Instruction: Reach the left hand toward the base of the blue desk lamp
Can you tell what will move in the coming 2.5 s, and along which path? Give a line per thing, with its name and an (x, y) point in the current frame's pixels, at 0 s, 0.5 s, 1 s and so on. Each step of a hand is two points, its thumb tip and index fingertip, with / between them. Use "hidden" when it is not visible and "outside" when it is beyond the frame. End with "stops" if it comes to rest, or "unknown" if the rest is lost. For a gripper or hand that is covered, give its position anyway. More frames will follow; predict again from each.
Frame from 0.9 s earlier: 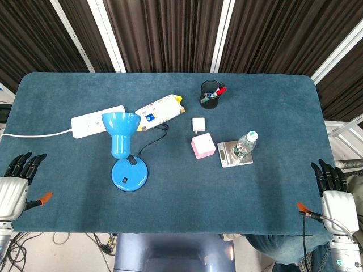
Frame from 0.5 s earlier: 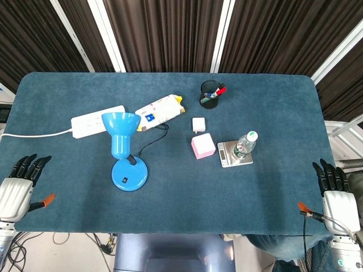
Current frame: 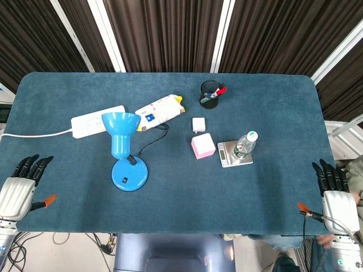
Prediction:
left robot hand: (56, 196)/(53, 157) (67, 191)/(72, 162) (91, 195)/(103, 173) (105, 197)/(118, 177) (111, 198)/(126, 180) (111, 199)/(126, 180)

